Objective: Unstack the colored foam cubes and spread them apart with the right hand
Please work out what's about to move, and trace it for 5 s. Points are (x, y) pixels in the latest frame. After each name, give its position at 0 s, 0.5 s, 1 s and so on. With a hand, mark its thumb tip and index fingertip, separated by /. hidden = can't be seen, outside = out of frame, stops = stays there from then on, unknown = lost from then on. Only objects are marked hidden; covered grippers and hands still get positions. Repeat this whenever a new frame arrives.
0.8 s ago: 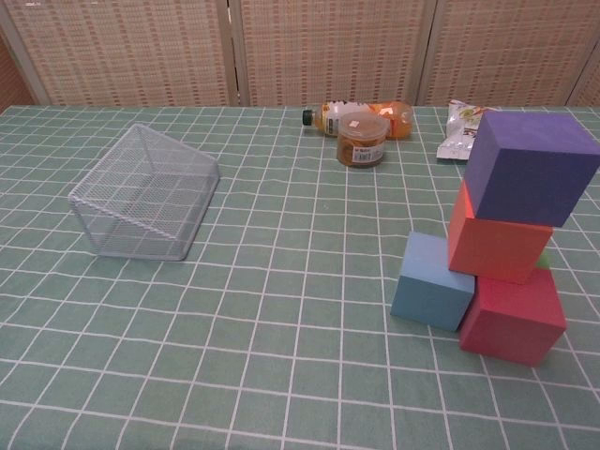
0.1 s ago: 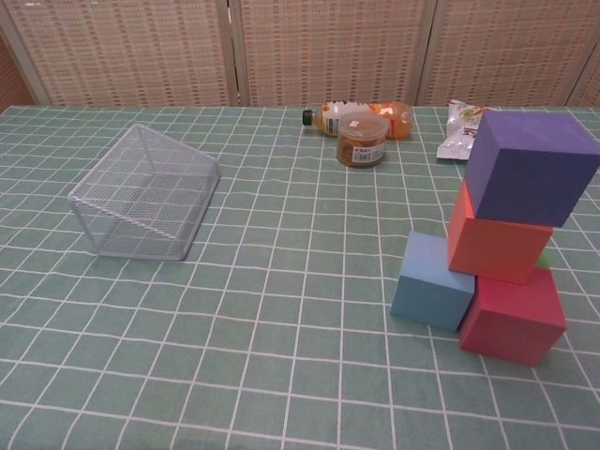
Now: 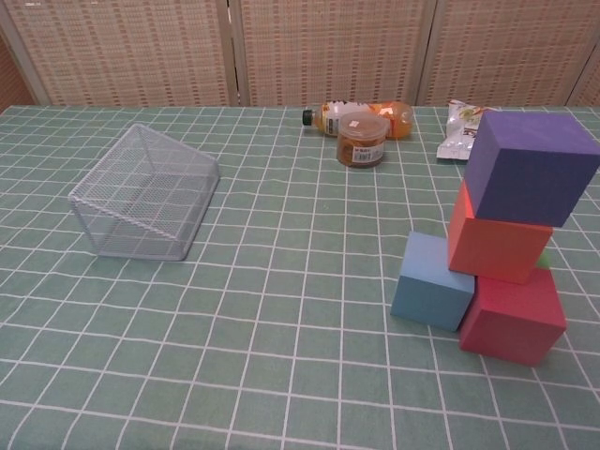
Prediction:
purple foam cube: (531, 168) (531, 168) (555, 140) (591, 97) hidden hidden hidden hidden hidden hidden hidden
orange foam cube: (500, 230) (500, 230) (499, 227) (498, 224) (498, 224) (498, 224) (500, 228) (541, 189) (584, 162) (561, 217) (580, 206)
green foam cube: (507, 263) (507, 263) (508, 263) (510, 263) (510, 263) (510, 263) (514, 266) (532, 274) (542, 279) stops
red foam cube: (512, 313) (512, 313) (510, 313) (508, 313) (508, 313) (508, 313) (510, 316) (514, 325) stops
black five-fingered robot hand: outside outside (552, 171)/(527, 68) (591, 130)/(589, 37) outside (586, 272)/(515, 143) (553, 271)/(492, 164) (573, 223)/(543, 135) outside outside outside

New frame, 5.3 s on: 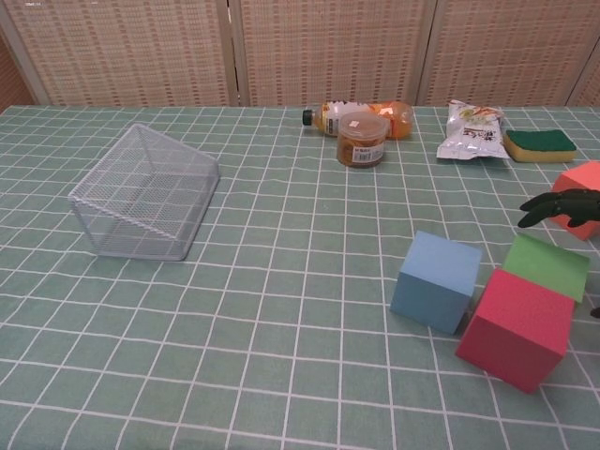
green foam cube: (542, 279) (529, 275) (543, 234) (558, 193) (541, 206) stops
red foam cube: (517, 329) (514, 330) (504, 333) (504, 333) (504, 333) (504, 333) (505, 337) (512, 343) (524, 344) (569, 297) hidden
blue foam cube: (437, 281) (437, 281) (437, 281) (437, 281) (437, 281) (437, 281) (436, 281) (435, 280) (433, 278) (479, 254) (496, 246)
black five-fingered robot hand: (591, 313)/(518, 225) (561, 310)/(486, 232) (555, 269)/(517, 200) (566, 224)/(543, 160) (577, 257)/(542, 141) (596, 352)/(517, 219) (581, 400)/(477, 263) (563, 403)/(461, 276) (547, 383)/(463, 274) (584, 328)/(540, 255) outside

